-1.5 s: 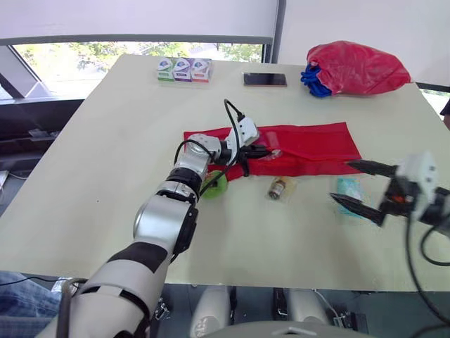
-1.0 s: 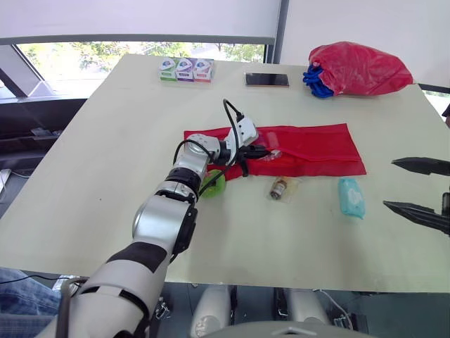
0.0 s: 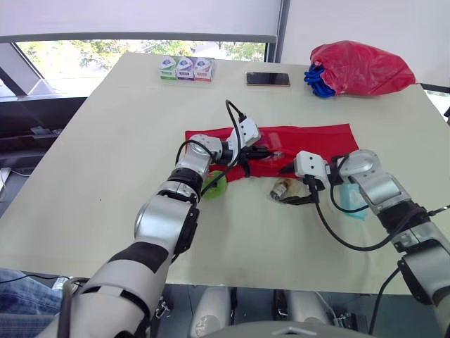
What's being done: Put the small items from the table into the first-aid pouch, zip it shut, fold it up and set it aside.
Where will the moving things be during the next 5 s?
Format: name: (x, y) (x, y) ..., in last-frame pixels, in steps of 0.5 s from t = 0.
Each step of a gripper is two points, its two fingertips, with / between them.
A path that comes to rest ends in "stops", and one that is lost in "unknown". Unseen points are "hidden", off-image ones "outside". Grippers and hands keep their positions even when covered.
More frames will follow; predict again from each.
red first-aid pouch: (273, 152) (277, 154) (280, 157) (284, 159) (286, 162) (284, 164) (281, 164) (279, 164) (273, 164) (250, 164) (239, 163)
small bottle in clear wrapper: (282, 189) (288, 183) (294, 178) (298, 172) (298, 168) hidden (291, 157) (289, 156) (284, 152) (262, 152) (253, 152)
light blue packet: (352, 199) (352, 199) (351, 199) (351, 199) (354, 200) hidden (354, 198) (355, 197) (350, 198) (343, 199) (344, 202)
green ring zipper pull: (212, 184) (216, 186) (219, 189) (222, 191) (224, 196) (227, 206) (225, 206) (224, 207) (215, 204) (187, 198) (174, 194)
left gripper: (272, 151)/(274, 154) (276, 154)/(277, 156) (280, 156)/(281, 158) (283, 159)/(285, 161) (285, 163)/(287, 165) (286, 168)/(287, 170) (283, 168)/(284, 171) (282, 169)/(283, 171) (273, 167)/(274, 170) (244, 168)/(246, 170) (238, 156)/(239, 175)
right gripper: (278, 172)/(278, 201) (286, 172)/(284, 192) (294, 172)/(291, 184) (301, 171)/(296, 176) (300, 165)/(295, 169) (296, 162)/(292, 165) (305, 169)/(299, 174) (298, 170)/(293, 174) (307, 168)/(304, 171) (367, 181)/(351, 192) (402, 197)/(374, 218)

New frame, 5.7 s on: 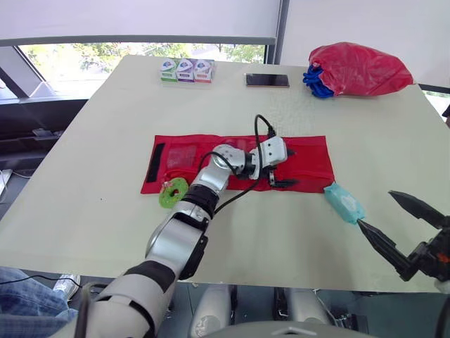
red first-aid pouch: (239, 164) (240, 164) (239, 163) (240, 163) (241, 163) (246, 163) (255, 168) (259, 171) (262, 173) (264, 175) (266, 177)
small bottle in clear wrapper: hidden (252, 150) (252, 149) (253, 149) (254, 149) (257, 150) (266, 154) hidden hidden hidden (278, 165)
light blue packet: (344, 203) (345, 203) (346, 203) (346, 203) (345, 203) (333, 192) (330, 183) (330, 179) (329, 175) stops
green ring zipper pull: (174, 193) (174, 193) (174, 193) (175, 192) (176, 192) (177, 193) (182, 194) (185, 196) (187, 199) (189, 201) (190, 201)
left gripper: (295, 152)/(299, 182) (298, 159)/(302, 180) (298, 165)/(300, 167) (303, 165)/(303, 167) (304, 165)/(305, 167) (308, 165)/(309, 167) (318, 174)/(319, 176) (323, 174)/(324, 181) (326, 171)/(329, 185) (329, 168)/(333, 188) (277, 163)/(275, 194)
right gripper: (388, 192)/(356, 220) (386, 188)/(352, 215) (380, 189)/(347, 211) (366, 198)/(340, 210) (356, 203)/(346, 209) (341, 195)/(334, 198) (329, 181)/(324, 185) (340, 182)/(331, 187) (356, 187)/(340, 192) (373, 192)/(350, 198) (362, 195)/(353, 197)

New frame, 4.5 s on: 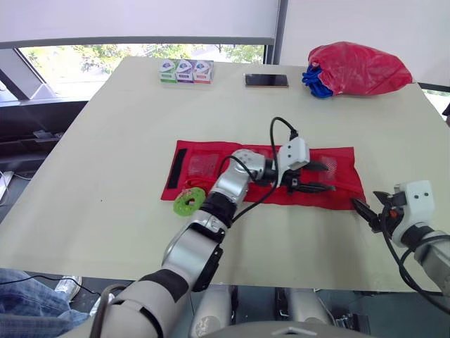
red first-aid pouch: (264, 175) (266, 177) (311, 185) (339, 191) (339, 192) (340, 192) (339, 191) (337, 190) (337, 190) (335, 189) (333, 189)
small bottle in clear wrapper: hidden (278, 165) (321, 175) (349, 180) (349, 180) (349, 179) (348, 179) (346, 179) (346, 179) (344, 178) (341, 178)
light blue packet: (328, 172) (330, 173) (376, 181) (405, 187) (404, 188) (405, 188) (404, 188) (402, 188) (402, 188) (400, 187) (398, 187)
green ring zipper pull: (189, 201) (190, 201) (236, 214) (266, 221) (266, 221) (267, 222) (268, 223) (267, 223) (267, 223) (266, 223) (277, 225)
left gripper: (329, 168)/(333, 188) (277, 163)/(275, 194) (247, 158)/(244, 194) (240, 156)/(243, 190) (229, 169)/(240, 184) (252, 182)/(254, 189) (258, 189)/(256, 192) (255, 190)/(253, 193) (254, 189)/(252, 192) (253, 189)/(251, 192) (250, 189)/(249, 192)
right gripper: (373, 192)/(350, 198) (362, 195)/(353, 197) (406, 206)/(403, 209) (420, 218)/(417, 220) (404, 193)/(378, 218) (367, 172)/(342, 202) (342, 173)/(320, 208) (312, 188)/(293, 222) (285, 201)/(267, 228) (276, 215)/(262, 234) (284, 220)/(281, 223)

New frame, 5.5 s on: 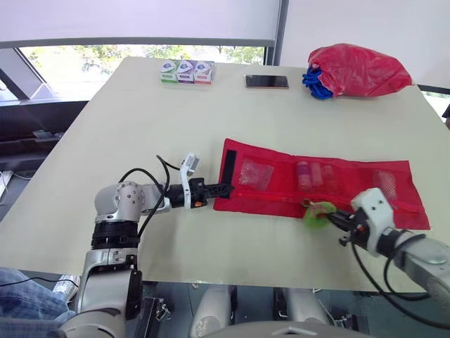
red first-aid pouch: (320, 187) (304, 182) (287, 177) (277, 175) (272, 175) (278, 177) (271, 174) (271, 174) (273, 174) (294, 183) (286, 186)
small bottle in clear wrapper: (329, 177) (314, 173) (298, 168) (288, 166) (283, 165) (289, 166) (282, 165) (282, 165) (283, 165) (304, 175) (314, 176)
light blue packet: (385, 187) (369, 182) (353, 177) (341, 173) (336, 171) (342, 173) (335, 170) (335, 170) (336, 168) (355, 176) hidden
green ring zipper pull: (319, 215) (363, 214) (407, 213) (402, 206) (392, 201) (399, 206) (391, 200) (389, 200) (378, 191) (392, 186) (357, 161)
left gripper: (234, 188)/(233, 191) (219, 184)/(217, 186) (203, 179)/(202, 182) (194, 177)/(192, 181) (184, 172)/(181, 177) (218, 135)/(228, 158) (255, 158)/(247, 199) (257, 163)/(247, 205) (255, 158)/(246, 199) (244, 148)/(241, 186) (234, 139)/(234, 176)
right gripper: (330, 213)/(326, 215) (370, 212)/(367, 215) (411, 211)/(408, 214) (426, 205)/(405, 210) (413, 202)/(380, 204) (375, 220)/(351, 211) (357, 200)/(352, 194) (354, 182)/(351, 180) (360, 188)/(357, 186) (377, 189)/(374, 188) (342, 174)/(338, 177)

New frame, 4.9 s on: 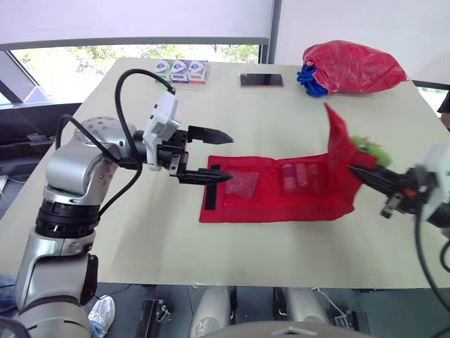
red first-aid pouch: (290, 184) (271, 192) (273, 192) (273, 192) (273, 192) (273, 192) (273, 191) (264, 191) (256, 188) (266, 187) (284, 187)
green ring zipper pull: (370, 152) (304, 195) (269, 217) (259, 214) (259, 213) (259, 213) (260, 213) (252, 214) (249, 211) (257, 209) (266, 210)
left gripper: (234, 140)/(233, 177) (236, 137)/(236, 173) (238, 135)/(240, 171) (218, 152)/(227, 180) (197, 174)/(210, 183) (208, 184)/(218, 185) (219, 188)/(223, 186) (208, 190)/(210, 188) (205, 181)/(207, 179) (230, 174)/(232, 172) (268, 175)/(270, 173)
right gripper: (352, 165)/(348, 168) (304, 211)/(300, 214) (290, 182)/(281, 213) (301, 161)/(286, 196) (320, 146)/(303, 184) (322, 147)/(307, 187) (320, 152)/(306, 194) (306, 160)/(297, 187) (288, 180)/(284, 188) (296, 186)/(295, 189) (322, 179)/(320, 182)

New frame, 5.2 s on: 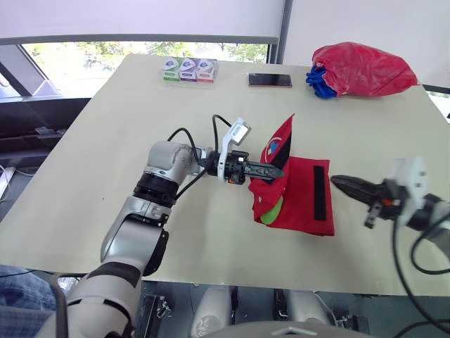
red first-aid pouch: (291, 187) (296, 189) stops
green ring zipper pull: (270, 210) (278, 213) (281, 214) stops
left gripper: (283, 175)/(285, 173) (305, 186)/(307, 185) (315, 185)/(319, 188) (318, 170)/(326, 186) (322, 149)/(332, 172) (332, 173)/(334, 185) (335, 165)/(336, 172) (337, 156)/(339, 159) (311, 153)/(312, 161) (285, 149)/(286, 162) (264, 146)/(264, 163)
right gripper: (332, 177)/(330, 180) (397, 188)/(382, 206) (409, 188)/(387, 216) (408, 190)/(389, 219) (402, 191)/(382, 219) (402, 190)/(382, 218) (401, 191)/(381, 219) (399, 192)/(380, 219) (382, 190)/(364, 214) (364, 189)/(348, 208) (350, 188)/(335, 204)

